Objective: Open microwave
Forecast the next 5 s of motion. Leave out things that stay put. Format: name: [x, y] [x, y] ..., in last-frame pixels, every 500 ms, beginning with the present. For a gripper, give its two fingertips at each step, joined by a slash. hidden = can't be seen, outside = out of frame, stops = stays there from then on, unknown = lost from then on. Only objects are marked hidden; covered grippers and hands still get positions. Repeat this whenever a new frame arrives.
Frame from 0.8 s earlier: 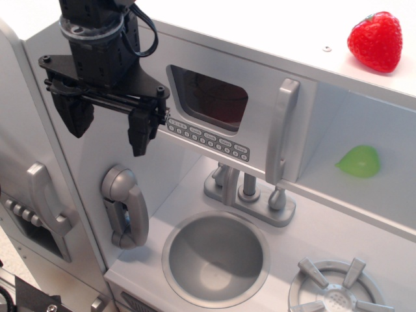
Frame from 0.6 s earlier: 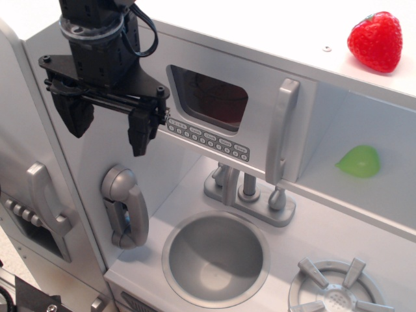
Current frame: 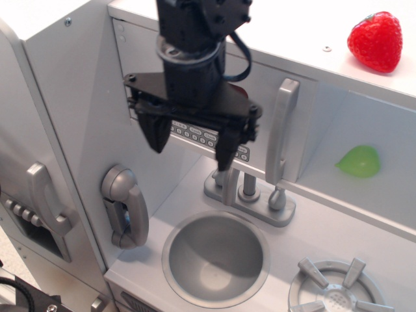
toy microwave door: [214, 101] [214, 101] [214, 101] [214, 101] [210, 107] [205, 114] [200, 121] [198, 123] [198, 123] [163, 136] [90, 147]
black robot gripper: [159, 152]/[223, 170] [221, 142]/[285, 159] [235, 127]/[296, 143] [258, 130]/[294, 140] [267, 153]/[307, 166] [270, 177]/[325, 197] [273, 202]/[343, 229] [276, 193]/[346, 222] [280, 162]/[340, 190] [211, 152]/[249, 192] [99, 179]/[138, 213]

